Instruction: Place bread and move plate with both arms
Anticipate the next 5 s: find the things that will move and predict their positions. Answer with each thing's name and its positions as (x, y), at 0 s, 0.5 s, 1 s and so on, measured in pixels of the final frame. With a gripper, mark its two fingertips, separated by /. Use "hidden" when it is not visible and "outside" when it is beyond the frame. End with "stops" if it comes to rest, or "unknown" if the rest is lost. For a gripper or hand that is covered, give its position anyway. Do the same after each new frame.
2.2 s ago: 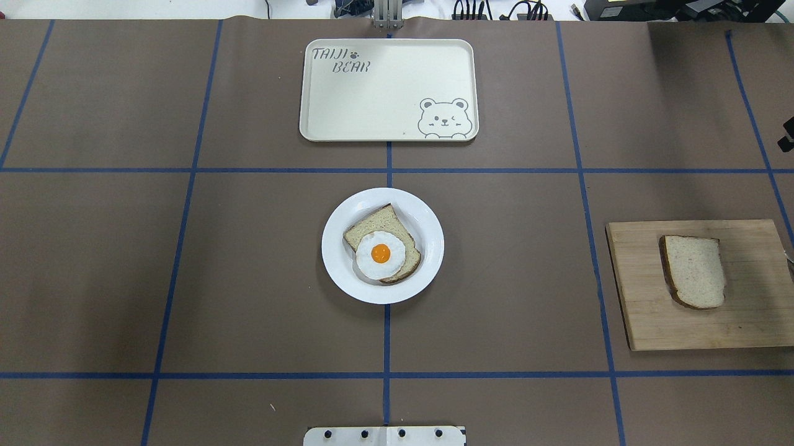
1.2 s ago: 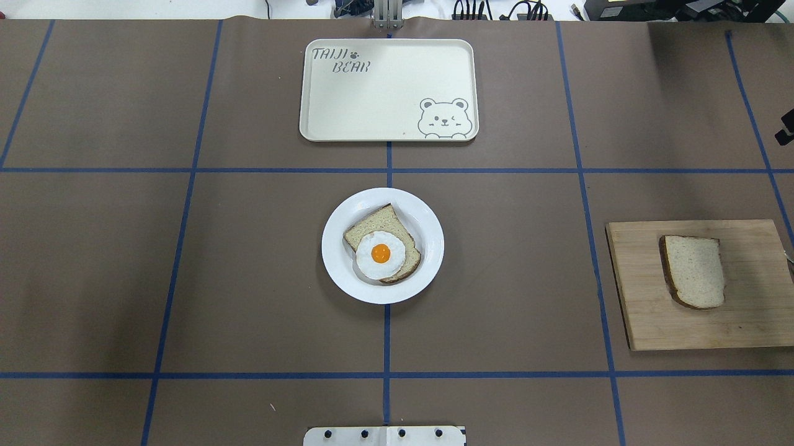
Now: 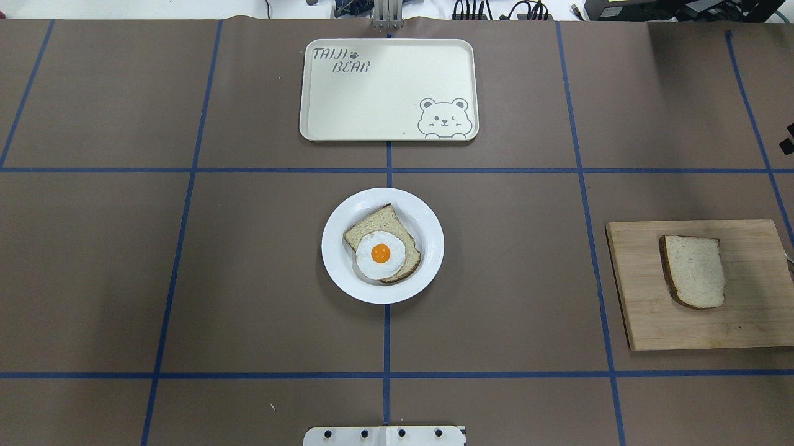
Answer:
plain slice of bread: (693, 271) (693, 271) (693, 271) (693, 271) (693, 271) (693, 271) (693, 271) (693, 272) (686, 269) (632, 236) (520, 203)
robot's right gripper: (785, 150)/outside (783, 169)/outside (760, 205)/(793, 202) (717, 224)/(752, 223) (704, 246)/(738, 245) (701, 255)/(733, 253) (701, 258)/(725, 256) (708, 259)/(716, 259) (708, 257)/(710, 256) (669, 208)/(670, 208) (545, 174)/(546, 175)

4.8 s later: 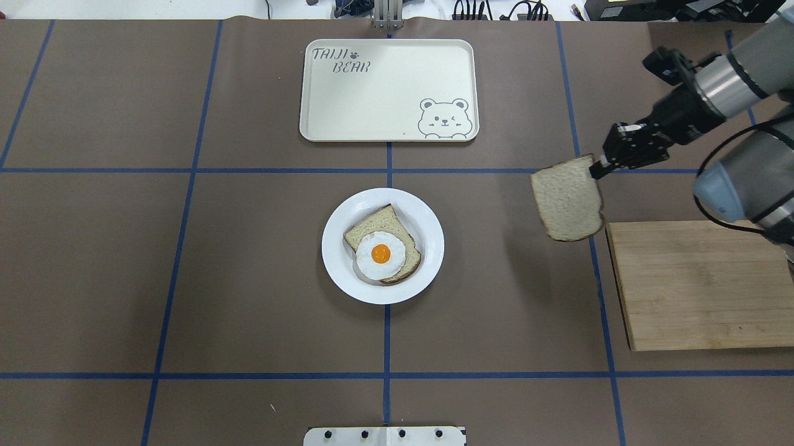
plain slice of bread: (567, 198) (437, 215) (375, 244) (374, 247) (377, 241) (384, 238) stops
robot's left gripper: outside outside outside outside outside outside (68, 163)/(107, 151) (215, 207)/(253, 188) (285, 248)/(318, 227) (315, 267)/(343, 248) (322, 269)/(346, 254)
robot's right gripper: (592, 176)/(593, 176) (455, 190)/(456, 190) (390, 222)/(391, 222) (391, 227)/(392, 227) (396, 214)/(397, 214) (389, 207)/(405, 208) (421, 174)/(463, 181) (486, 141)/(525, 152) (497, 137)/(536, 148) stops

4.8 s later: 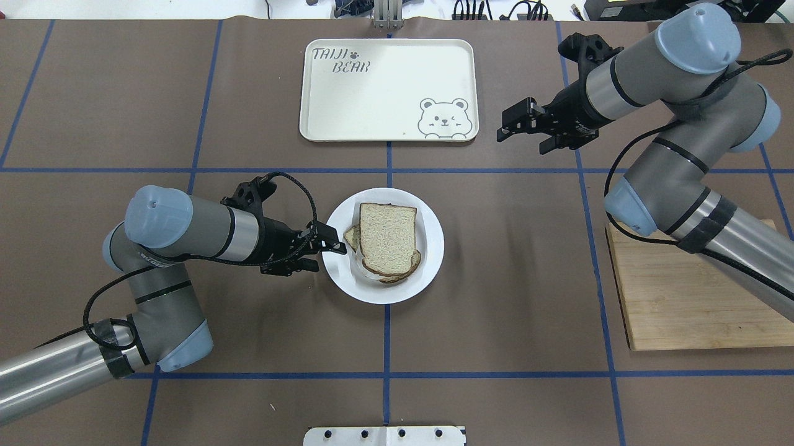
plain slice of bread: (387, 239) (387, 239) (387, 239) (397, 235) (409, 203) (409, 137) (384, 72) (388, 44) (389, 54) (389, 63) (390, 67)
round white plate: (382, 245) (382, 245) (382, 245) (390, 241) (401, 211) (404, 147) (380, 83) (387, 57) (387, 68) (386, 79) (386, 83)
egg-topped slice of bread: (382, 243) (382, 243) (382, 243) (389, 239) (398, 210) (400, 147) (380, 85) (387, 62) (388, 73) (388, 84) (388, 88)
fried egg: (381, 254) (381, 254) (381, 254) (389, 250) (400, 219) (404, 155) (385, 91) (395, 67) (395, 76) (396, 85) (396, 89)
robot's left gripper: (320, 268)/(346, 252) (326, 269)/(348, 255) (335, 272)/(354, 260) (353, 267)/(356, 265) (364, 245)/(365, 244) (368, 181)/(369, 179) (360, 117)/(361, 115) (383, 95)/(383, 93) (387, 104)/(388, 101) (390, 128)/(394, 98) (359, 159)/(368, 117)
robot's right gripper: (499, 138)/(538, 149) (498, 139)/(537, 150) (498, 139)/(537, 150) (497, 139)/(537, 151) (510, 132)/(549, 145) (567, 122)/(605, 132) (593, 129)/(631, 135) (594, 128)/(633, 134) (595, 128)/(634, 134) (599, 132)/(638, 138) (603, 128)/(642, 134)

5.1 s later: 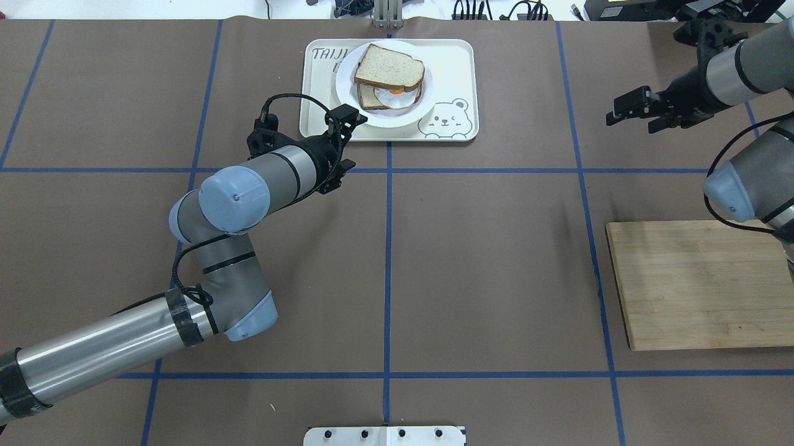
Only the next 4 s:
robot's left gripper: (351, 161)/(362, 120) (275, 120)/(298, 87) (157, 52)/(200, 33) (40, 16)/(97, 20) outside outside outside outside outside
robot's right gripper: (608, 121)/(647, 128) (634, 93)/(676, 101) (667, 70)/(716, 68) (698, 58)/(748, 55) (756, 43)/outside (771, 78)/outside (745, 95)/(793, 92) (697, 76)/(747, 72) (674, 77)/(723, 72)

